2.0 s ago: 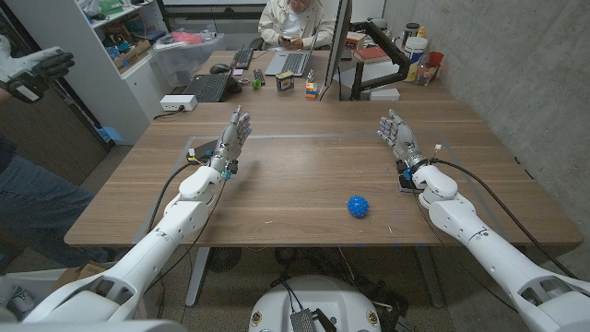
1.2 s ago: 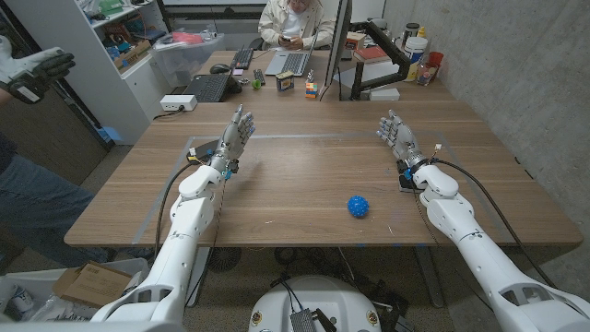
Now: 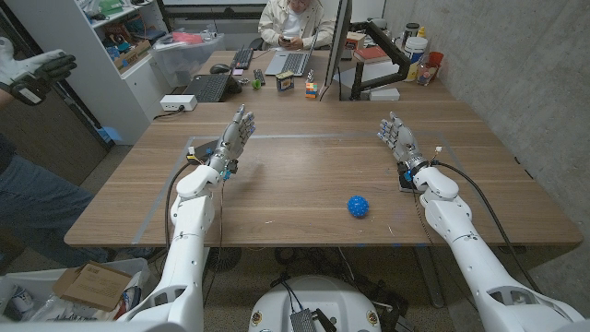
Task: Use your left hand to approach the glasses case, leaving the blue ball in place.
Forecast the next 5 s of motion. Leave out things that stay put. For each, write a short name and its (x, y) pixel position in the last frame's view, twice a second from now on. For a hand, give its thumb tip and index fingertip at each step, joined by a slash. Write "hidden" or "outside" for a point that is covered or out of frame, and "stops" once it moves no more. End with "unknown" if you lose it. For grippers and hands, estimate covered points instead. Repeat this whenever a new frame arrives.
left robot hand: (243, 105)/(252, 113) (241, 106)/(248, 113) (238, 107)/(245, 114) (236, 107)/(242, 114) (235, 106)/(240, 113) (234, 105)/(239, 111) (234, 105)/(237, 110) (231, 104)/(233, 110) (227, 104)/(227, 109) (223, 103)/(221, 109) (223, 104)/(219, 108)

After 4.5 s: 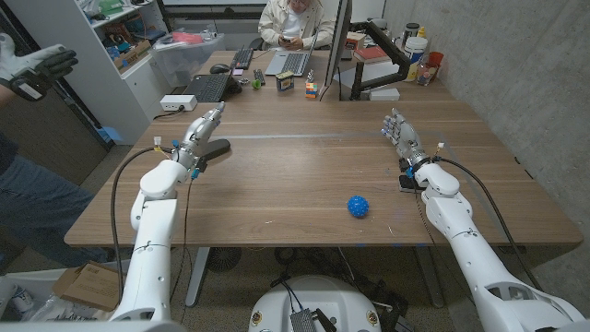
left robot hand: (223, 103)/(221, 109) (223, 104)/(219, 108) (222, 104)/(216, 107) (221, 105)/(213, 107) (219, 105)/(209, 107) (218, 106)/(207, 107) (218, 108)/(206, 108) (216, 110)/(203, 108) stops

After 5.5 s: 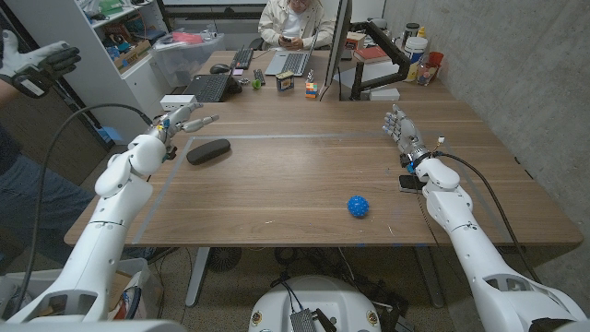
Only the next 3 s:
left robot hand: (218, 116)/(203, 104) (217, 118)/(201, 105) (215, 120)/(200, 107) (214, 123)/(199, 111) (215, 127)/(202, 115) (218, 129)/(204, 118) (219, 131)/(206, 121)

